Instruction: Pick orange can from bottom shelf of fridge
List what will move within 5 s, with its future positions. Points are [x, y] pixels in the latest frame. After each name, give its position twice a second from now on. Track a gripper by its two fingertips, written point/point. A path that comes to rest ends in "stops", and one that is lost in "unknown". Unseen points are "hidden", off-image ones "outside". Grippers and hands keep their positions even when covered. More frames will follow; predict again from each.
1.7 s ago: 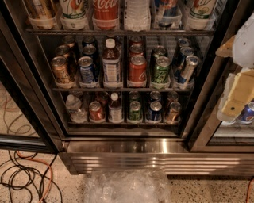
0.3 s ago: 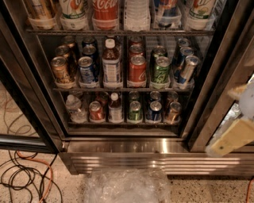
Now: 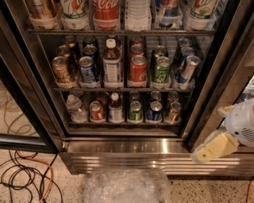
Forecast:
robot gripper with yellow fingers: [192, 158]/[219, 110] [191, 153]/[220, 106] [186, 146]/[216, 101] [185, 146]/[217, 103] [182, 147]/[217, 111] [180, 148]/[218, 119] [176, 147]/[213, 118] [170, 145]/[204, 118] [166, 143]/[197, 117] [163, 141]/[192, 116] [156, 137]/[184, 114]

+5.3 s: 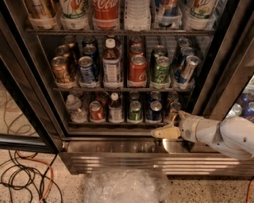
robot gripper with yellow fingers: [152, 133]/[179, 111] [150, 130]/[179, 109] [150, 125]/[182, 106] [150, 124]/[183, 104] [151, 122]/[184, 102] [153, 120]/[184, 101] [152, 120]/[184, 101] [153, 121]/[185, 102] [152, 123]/[185, 103] [155, 121]/[184, 105] [155, 121]/[184, 105]

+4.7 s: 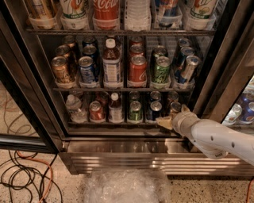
robot gripper with yellow fingers: [156, 120]/[183, 105] [154, 122]/[184, 104] [152, 123]/[184, 103] [151, 123]/[184, 104] [152, 123]/[184, 103] [152, 120]/[185, 100] [152, 120]/[185, 100] [151, 122]/[183, 102] stops

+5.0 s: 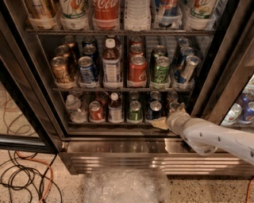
orange can: [173, 112] [173, 112] [172, 112] [171, 112] [170, 111] [170, 111] [170, 111] [169, 110] [168, 106] [165, 106] [167, 105]
robot gripper with yellow fingers: [151, 123]/[183, 103] [151, 123]/[183, 104] [154, 121]/[182, 105] [159, 117]/[180, 105] [163, 113]/[179, 106] [163, 113]/[179, 106] [163, 113]/[179, 106] [162, 112]/[178, 104] [161, 107]/[177, 100] [158, 105]/[175, 99] [161, 105]/[177, 99]

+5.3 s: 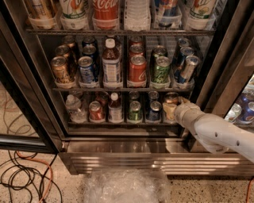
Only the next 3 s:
orange can: [171, 105] [176, 109] [177, 112] [177, 114] [174, 117] [166, 126] [158, 133]
robot gripper with yellow fingers: [164, 106]/[179, 98] [169, 109]/[183, 101] [171, 111]/[184, 103] [171, 113]/[184, 105] [168, 116]/[181, 108] [163, 125]/[173, 116] [157, 130]/[167, 121]

